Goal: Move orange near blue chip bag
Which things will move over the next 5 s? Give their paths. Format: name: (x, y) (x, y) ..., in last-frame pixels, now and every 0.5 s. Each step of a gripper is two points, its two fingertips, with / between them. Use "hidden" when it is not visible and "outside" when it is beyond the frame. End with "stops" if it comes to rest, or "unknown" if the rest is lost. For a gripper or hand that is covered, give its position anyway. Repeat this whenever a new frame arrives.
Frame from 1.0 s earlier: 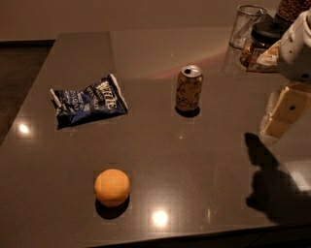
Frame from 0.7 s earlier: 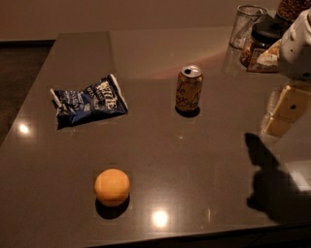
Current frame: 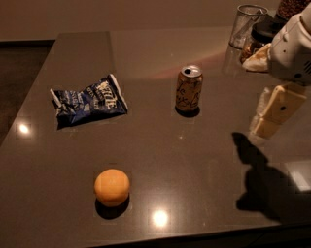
orange: (112, 187) (112, 187) (112, 187) (112, 187) (112, 187) (112, 187) (112, 182) (111, 173) (111, 164) (108, 139) (106, 123)
robot gripper: (243, 65)/(255, 142) (207, 76)/(220, 156) (167, 89)/(181, 177) (136, 111)/(149, 209) (112, 132)/(125, 234) (105, 142)/(118, 242) (104, 147)/(114, 229) (107, 148)/(111, 206) (109, 149)/(108, 183) (108, 125)/(102, 156) (108, 110)/(99, 137)

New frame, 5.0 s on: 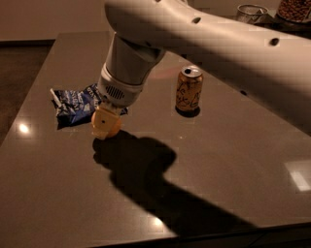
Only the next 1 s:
orange: (106, 123) (108, 118) (110, 117)
robot gripper: (108, 110)/(99, 137) (111, 106)/(101, 131) (113, 105)/(102, 130)

